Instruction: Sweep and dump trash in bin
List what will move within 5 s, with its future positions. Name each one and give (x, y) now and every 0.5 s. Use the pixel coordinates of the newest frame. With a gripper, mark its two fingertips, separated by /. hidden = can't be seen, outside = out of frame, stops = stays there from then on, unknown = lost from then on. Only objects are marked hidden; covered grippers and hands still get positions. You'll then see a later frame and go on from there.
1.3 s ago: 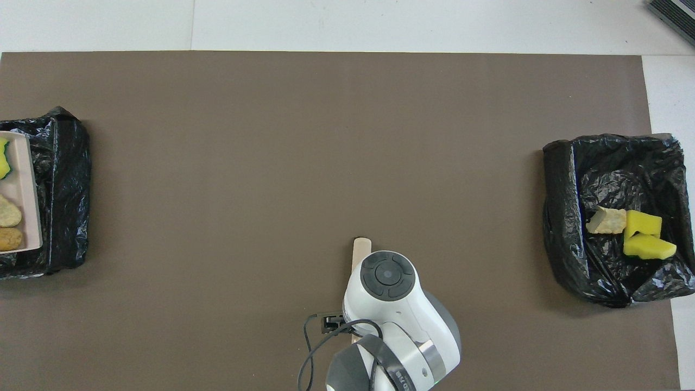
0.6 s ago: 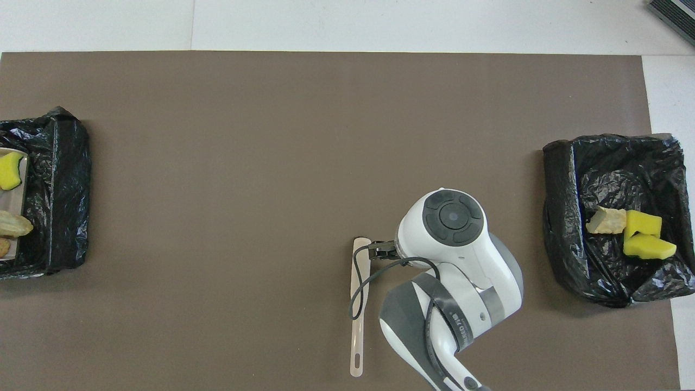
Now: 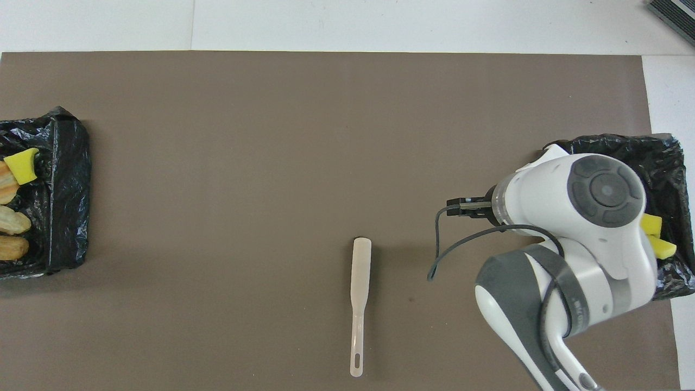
beige dustpan: hidden hidden hidden (57, 180) (114, 171) (197, 153) (274, 140) (322, 137) (317, 140) stops
robot's left gripper: outside outside outside outside (18, 216)/(5, 199) (144, 220)/(127, 211) (277, 208)/(262, 205) (327, 201)/(313, 200) (330, 189)/(303, 194) (276, 173)/(232, 183) (178, 160)/(131, 165)
robot's right gripper: (505, 209)/(459, 209) (550, 195)/(499, 193) (601, 189)/(544, 190) (645, 202)/(585, 199) (660, 195)/(599, 190) (679, 193)/(617, 186) (673, 192)/(611, 186) (669, 192)/(607, 187) stops

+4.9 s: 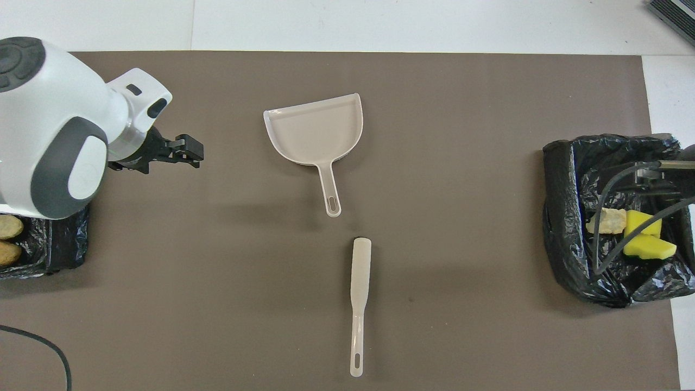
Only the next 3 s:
robot's left gripper: (194, 161)/(147, 166) (116, 171)/(68, 168) (82, 184)/(31, 179) (76, 194)/(22, 187) (95, 193)/(40, 186) (88, 190)/(31, 184) (78, 192)/(20, 186)

